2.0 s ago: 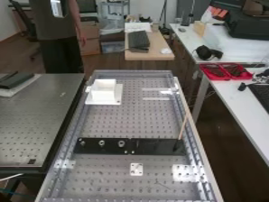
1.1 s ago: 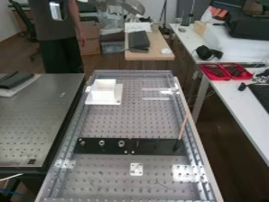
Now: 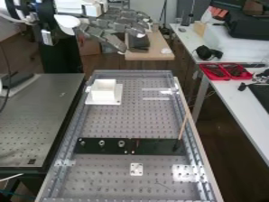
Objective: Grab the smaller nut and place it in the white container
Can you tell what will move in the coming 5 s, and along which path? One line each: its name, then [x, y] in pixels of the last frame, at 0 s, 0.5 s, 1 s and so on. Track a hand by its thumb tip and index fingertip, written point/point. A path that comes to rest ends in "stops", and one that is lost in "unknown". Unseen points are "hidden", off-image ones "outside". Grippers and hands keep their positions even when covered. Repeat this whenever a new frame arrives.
five-fingered robot hand: [105, 42]/[150, 20] [95, 57]/[140, 39] [84, 78]/[129, 64] [76, 97]/[117, 80] [74, 113]/[103, 100] [74, 124]/[92, 109] [77, 131]/[94, 116] [80, 136]/[95, 122] [80, 140]/[94, 128] [78, 142]/[91, 133] [77, 144]/[88, 136]
bare human hand (right): [79, 43]/[82, 47] outside outside [59, 43]/[64, 47] [52, 50]/[56, 53] [48, 50]/[54, 54] [50, 50]/[56, 54] [52, 50]/[57, 54] stops
gloved human hand (left): outside outside outside outside [33, 21]/[40, 15] [33, 26]/[42, 19] [36, 30]/[46, 24] [39, 35]/[49, 28] [40, 39]/[50, 33] [39, 41]/[47, 37] [38, 42]/[45, 39]

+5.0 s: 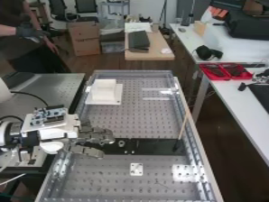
five-fingered robot hand: [77, 144]/[88, 136] [78, 144]/[87, 139] [79, 145]/[87, 140] [80, 145]/[87, 141] stops

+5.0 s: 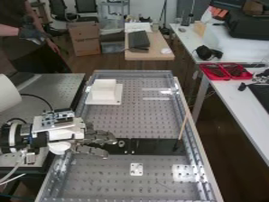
five-fingered robot hand: [81, 145]/[85, 142] [81, 145]/[85, 142] [81, 145]/[85, 142] [82, 144]/[86, 141] [82, 134]/[86, 131] [83, 120]/[87, 117] [85, 104]/[89, 102] [87, 88]/[91, 87] [86, 84]/[90, 83] [87, 85]/[91, 83] [89, 85]/[94, 84]
bare human hand (right): [55, 50]/[60, 54] [55, 50]/[60, 54] [55, 50]/[60, 54] [55, 50]/[60, 54] [54, 49]/[60, 53] [56, 48]/[61, 52] [59, 47]/[63, 50] [62, 45]/[66, 48] [64, 44]/[68, 47] [67, 43]/[70, 46] [68, 42]/[71, 46]
gloved human hand (left): [40, 44]/[43, 43] [40, 44]/[43, 43] [41, 44]/[44, 43] [41, 43]/[44, 41] [40, 35]/[43, 33] [42, 27]/[45, 26] [45, 22]/[48, 21] [49, 16]/[52, 15] [51, 15]/[54, 13] [55, 15]/[58, 14] [55, 18]/[58, 16]

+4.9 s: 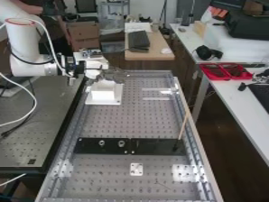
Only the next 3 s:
five-fingered robot hand: [89, 85]/[92, 84] [91, 86]/[101, 84] [91, 82]/[114, 70] [96, 71]/[132, 51] [102, 59]/[150, 32] [110, 57]/[162, 28] [118, 57]/[172, 29]
bare human hand (right): [68, 42]/[70, 46] [70, 42]/[73, 46] [73, 42]/[76, 45] outside outside outside outside
gloved human hand (left): [55, 17]/[58, 16] [53, 17]/[60, 14] [51, 8]/[63, 4] outside outside outside outside

